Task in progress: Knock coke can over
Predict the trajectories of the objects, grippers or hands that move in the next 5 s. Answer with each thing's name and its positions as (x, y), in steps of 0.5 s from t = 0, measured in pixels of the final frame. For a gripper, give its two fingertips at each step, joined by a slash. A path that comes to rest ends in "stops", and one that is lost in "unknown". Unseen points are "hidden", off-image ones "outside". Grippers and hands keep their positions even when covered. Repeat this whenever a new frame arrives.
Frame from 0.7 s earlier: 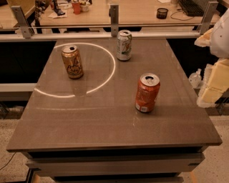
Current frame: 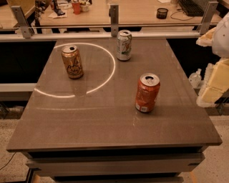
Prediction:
gripper: (200, 104)/(197, 43) (199, 107)/(202, 47) (198, 110)/(207, 51) (193, 113)/(204, 55) (180, 115)/(188, 58) (173, 115)/(182, 60) (165, 115)/(175, 64) (158, 115)/(169, 68) (151, 115)/(161, 69) (146, 114)/(156, 69) (141, 113)/(151, 70)

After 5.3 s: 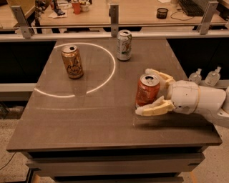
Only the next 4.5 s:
red coke can: (147, 93) (148, 91) (148, 88) (150, 73) (151, 61) (155, 65) (159, 69) (161, 74) (160, 82) (159, 89)
gripper: (137, 112)/(147, 71) (137, 103)/(146, 74) (137, 94)/(145, 76) (139, 81)/(146, 62) (141, 72)/(146, 52) (147, 77)/(148, 57) (153, 82)/(149, 61) (157, 88)/(150, 67) (157, 96)/(149, 75) (155, 103)/(146, 82)

